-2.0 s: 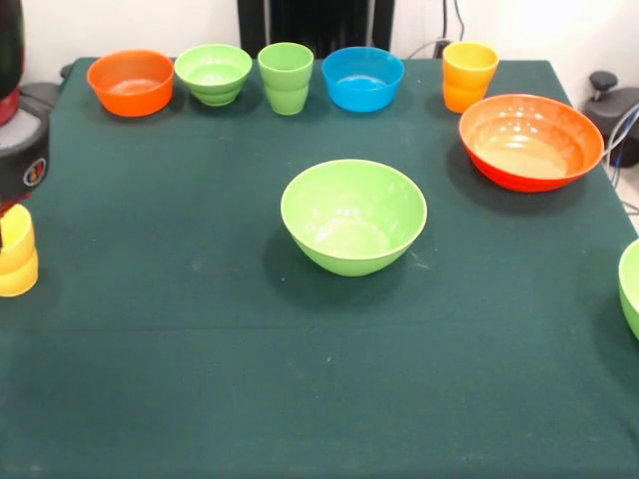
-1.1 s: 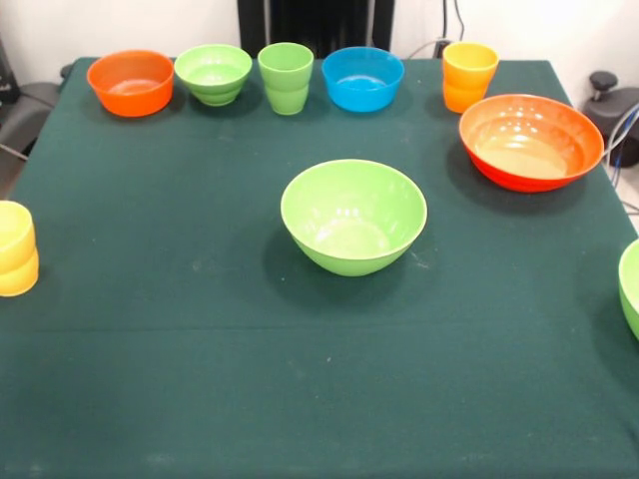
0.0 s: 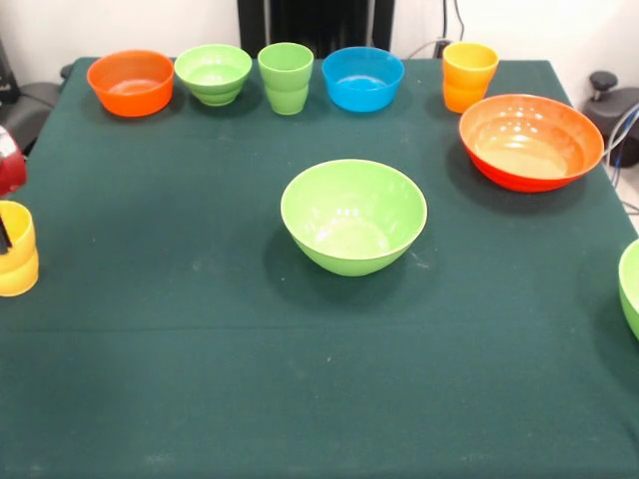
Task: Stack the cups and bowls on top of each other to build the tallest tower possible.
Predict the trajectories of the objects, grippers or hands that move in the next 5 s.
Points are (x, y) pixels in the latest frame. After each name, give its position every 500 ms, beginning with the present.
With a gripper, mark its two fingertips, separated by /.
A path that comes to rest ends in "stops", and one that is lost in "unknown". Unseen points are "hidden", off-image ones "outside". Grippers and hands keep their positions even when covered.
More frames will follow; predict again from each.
robot gripper: (2, 253)/(11, 246) (29, 291)/(46, 282) (60, 316)/(79, 305) (55, 303)/(76, 291) (45, 261)/(68, 248) (24, 210)/(50, 200) outside outside outside outside outside

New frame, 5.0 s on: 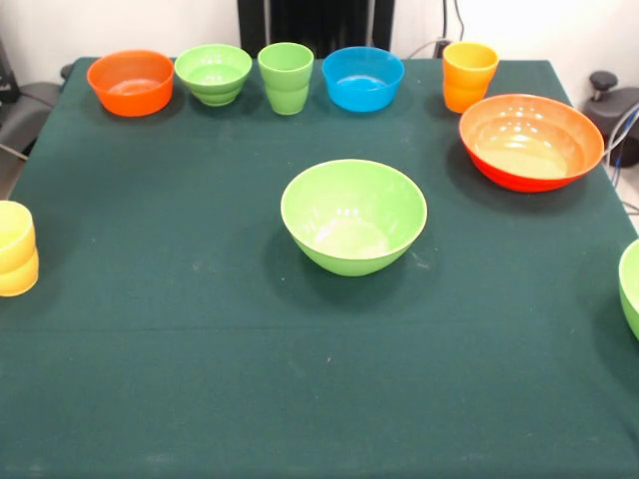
yellow cup: (9, 249) (9, 249) (8, 251) (7, 255) (19, 316) (22, 326) stops
robot gripper: outside outside (9, 229)/(20, 220) (6, 237)/(17, 227) (5, 249)/(17, 237) (28, 243)/(42, 232) (0, 236)/(9, 226) outside outside outside outside

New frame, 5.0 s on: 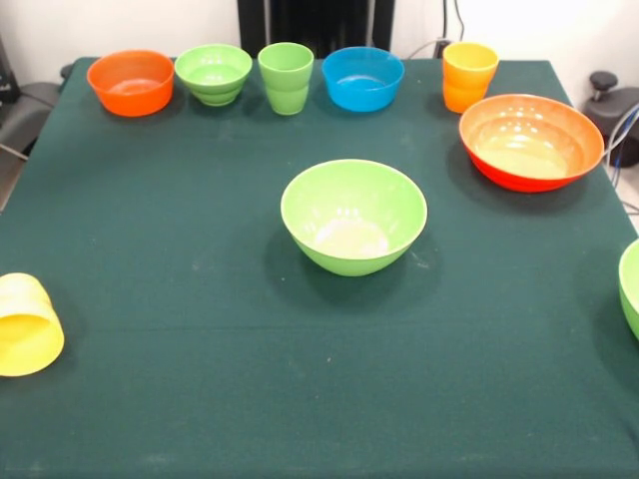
yellow cup: (22, 326) (22, 326) (22, 326) (22, 326) (22, 326) (22, 326) (36, 324) (72, 290) (85, 268) (87, 263) (87, 263)
robot gripper: outside outside outside outside outside outside outside (33, 359)/(53, 346) (5, 326)/(26, 314) outside outside

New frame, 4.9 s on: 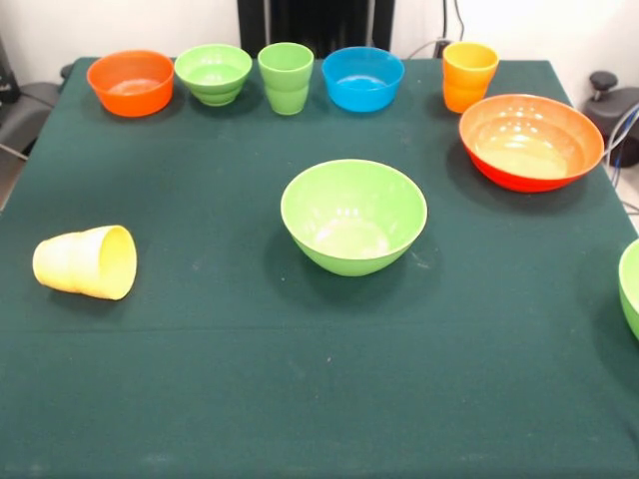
yellow cup: (87, 262) (86, 265) (84, 268) (82, 273) (80, 277) (77, 282) (74, 286) (72, 291) (68, 296) stops

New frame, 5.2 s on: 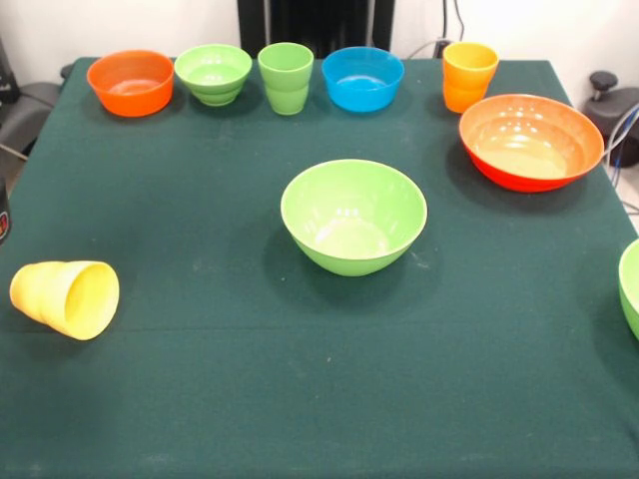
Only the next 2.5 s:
yellow cup: (67, 297) (67, 297) (67, 297) (70, 294) (79, 282) (86, 271)
robot gripper: outside outside outside outside (29, 324)/(42, 308) (42, 328)/(54, 312)

